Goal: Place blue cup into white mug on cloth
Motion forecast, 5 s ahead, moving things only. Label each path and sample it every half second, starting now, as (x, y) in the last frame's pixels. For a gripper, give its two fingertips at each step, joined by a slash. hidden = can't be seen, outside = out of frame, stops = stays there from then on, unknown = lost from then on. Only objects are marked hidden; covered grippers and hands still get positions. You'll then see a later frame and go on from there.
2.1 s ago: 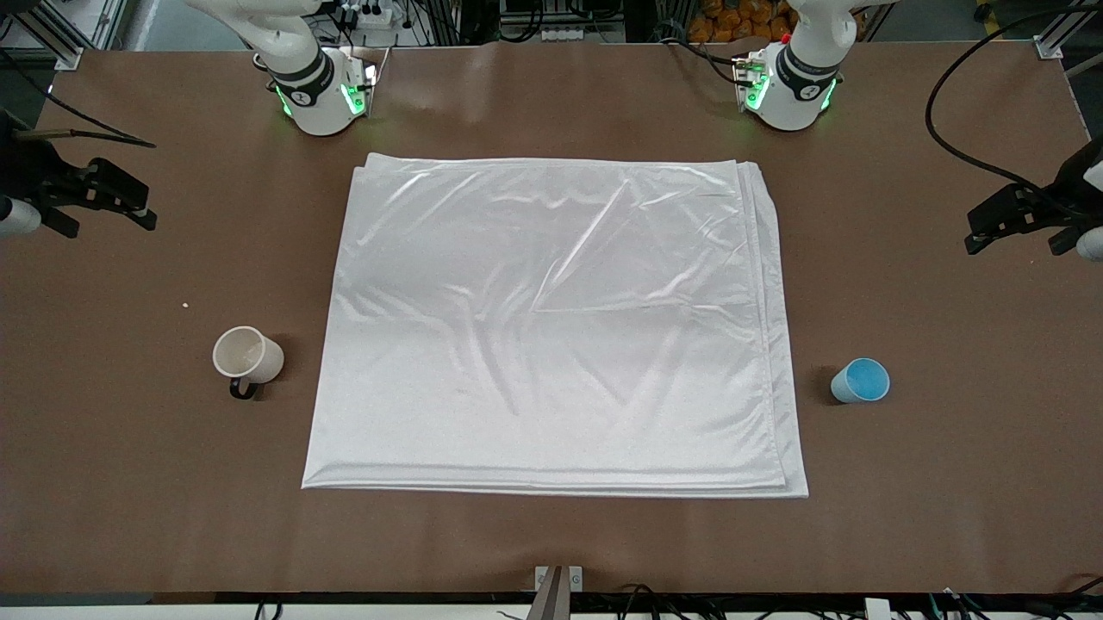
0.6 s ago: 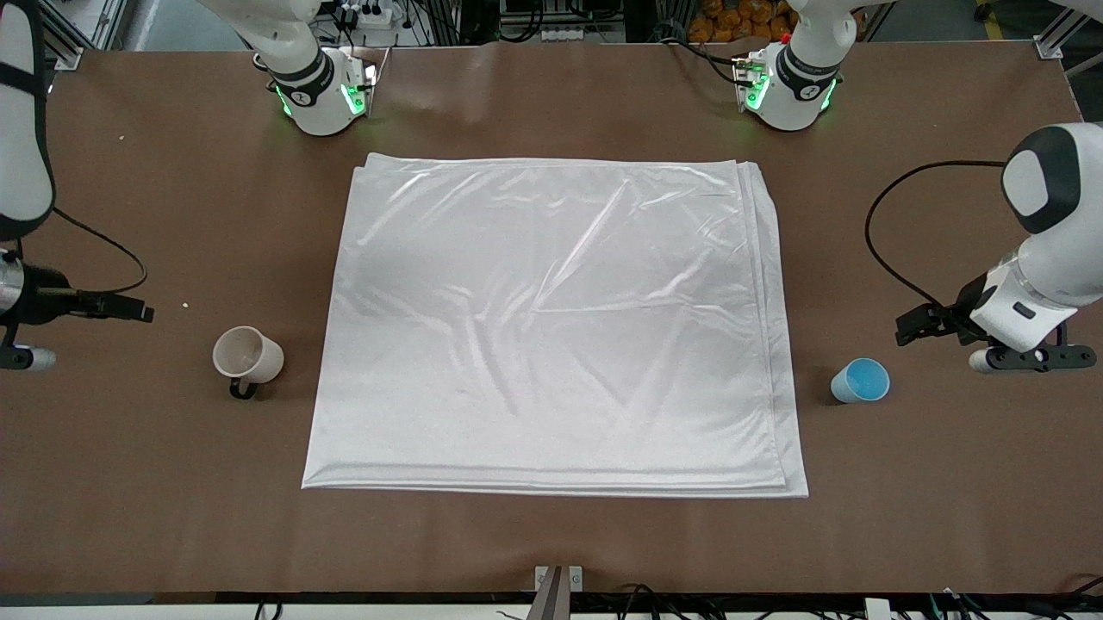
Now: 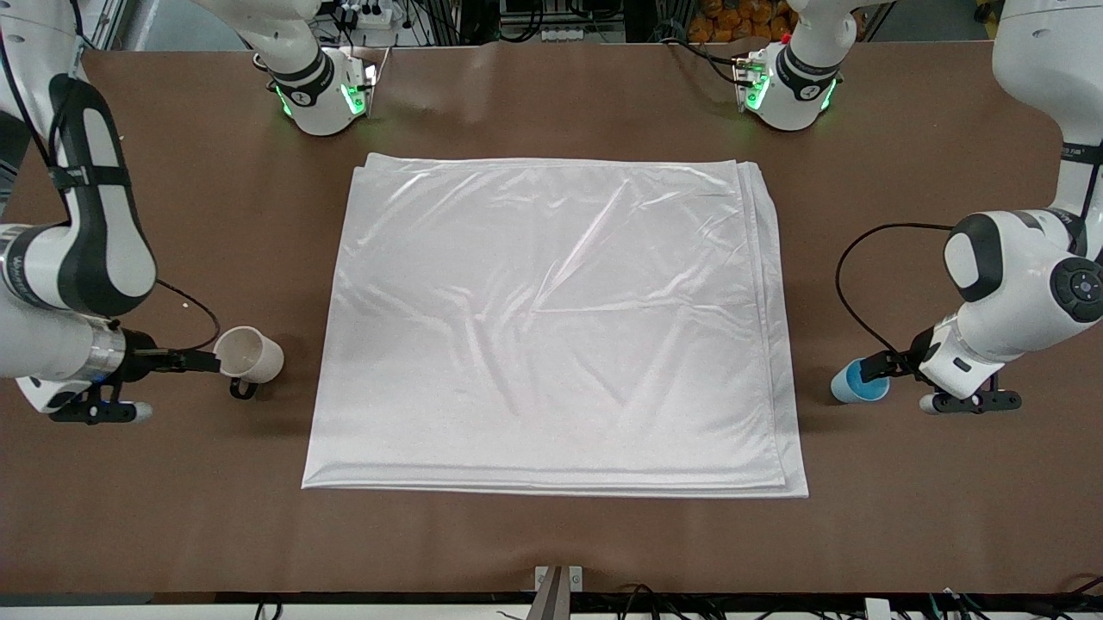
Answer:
white mug with black handle: (248, 358) (248, 358) (247, 357) (249, 353) (302, 347) (395, 337) (485, 329) (539, 324) (548, 322) stops
blue cup: (860, 382) (860, 382) (860, 382) (860, 382) (860, 384) (859, 388) (858, 390) (857, 390) (849, 387) (822, 376) (770, 357)
robot's left gripper: (865, 378)/(913, 376) (861, 385)/(908, 382) (864, 385)/(909, 380) (863, 386)/(907, 381) (866, 389)/(892, 386) (875, 389)/(877, 389) (874, 395)/(876, 395) (873, 394)/(875, 394) (873, 394)/(875, 394) (840, 381)/(842, 381) (786, 362)/(788, 362)
robot's right gripper: (167, 366)/(216, 366) (215, 377)/(260, 376) (219, 378)/(249, 378) (235, 377)/(243, 377) (283, 374)/(292, 376) (383, 359)/(392, 363) (466, 352)/(473, 359) (522, 339)/(528, 346) (522, 335)/(532, 347) (503, 336)/(526, 366) (418, 343)/(455, 373)

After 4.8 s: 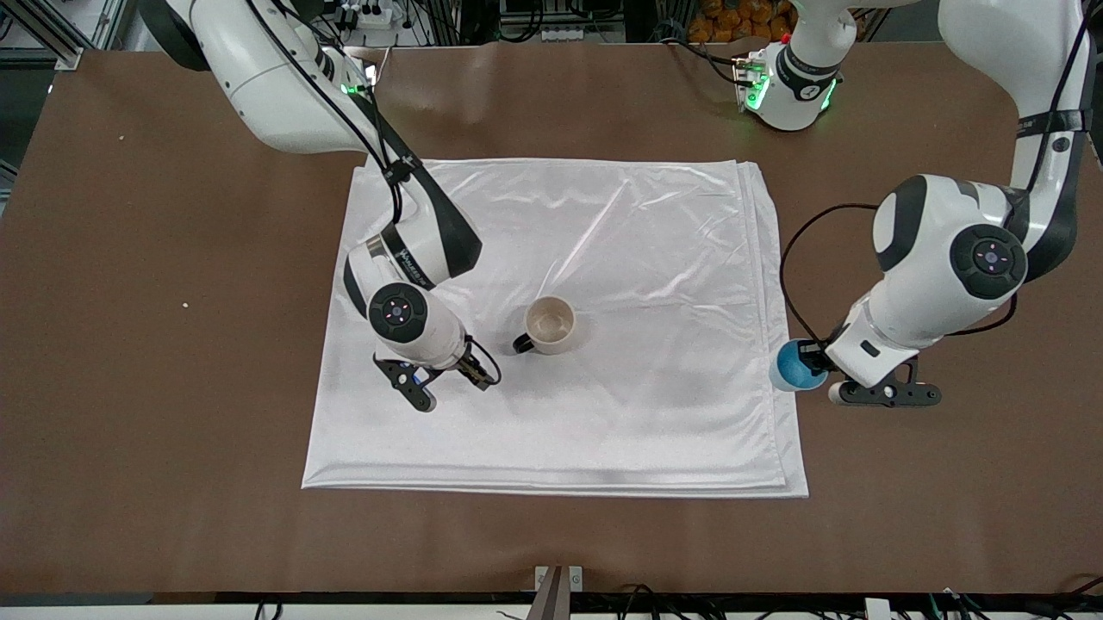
blue cup: (798, 365) (725, 342) (639, 304) (554, 271) (551, 290) (549, 310) (548, 319) stops
robot's left gripper: (814, 371)/(817, 371) (740, 347)/(743, 346) (656, 306)/(658, 305) (568, 267)/(570, 267) (570, 294)/(572, 294) (567, 307)/(569, 306) (565, 311)/(571, 310) (548, 317)/(590, 310) (630, 272)/(692, 262) (839, 235)/(912, 229) (906, 247)/(977, 235)
robot's right gripper: (450, 342)/(482, 376) (352, 347)/(394, 372) (322, 317)/(367, 337) (307, 264)/(353, 280) (293, 216)/(341, 230) (265, 201)/(315, 211) (204, 215)/(259, 219) (143, 223)/(205, 224) (134, 261)/(198, 262) (93, 233)/(163, 234) (85, 219)/(154, 219)

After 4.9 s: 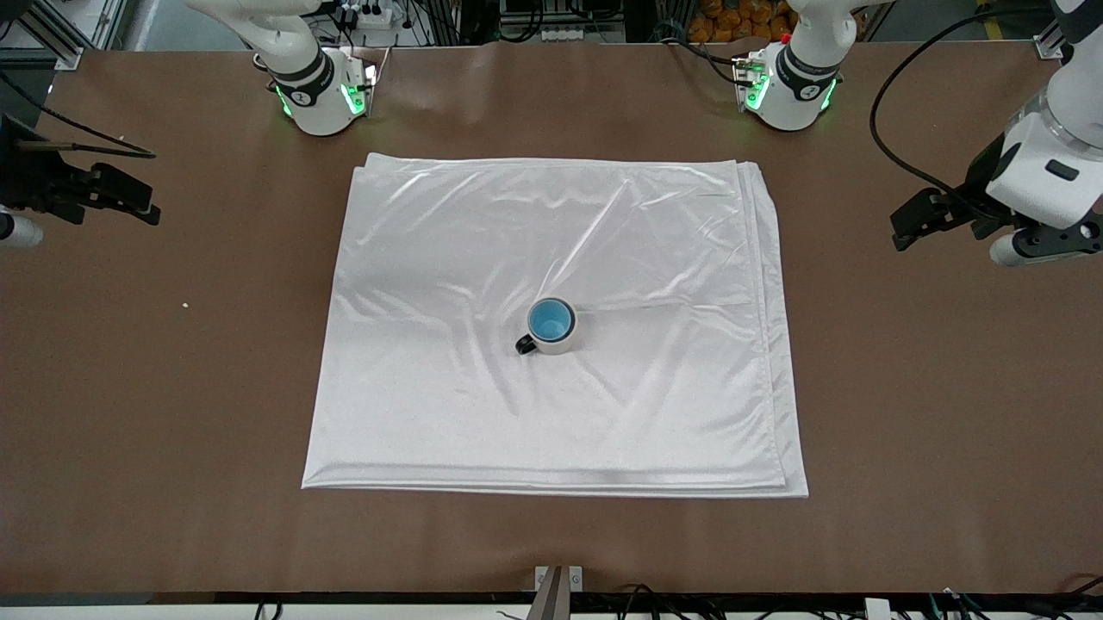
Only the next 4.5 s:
robot's left gripper: (899, 246)/(970, 235) (912, 265)/(979, 254) (919, 273)/(984, 263) (914, 273)/(979, 264) (909, 273)/(975, 264) (915, 272)/(982, 262) (920, 271)/(987, 263) (928, 270)/(997, 261) (942, 264)/(1015, 256) (946, 255)/(1021, 247)
robot's right gripper: (86, 217)/(156, 218) (77, 227)/(147, 228) (63, 225)/(132, 227) (53, 222)/(122, 225) (50, 223)/(119, 226) (50, 224)/(120, 226) (50, 224)/(120, 226) (52, 224)/(121, 227) (61, 225)/(131, 226) (63, 225)/(132, 226)

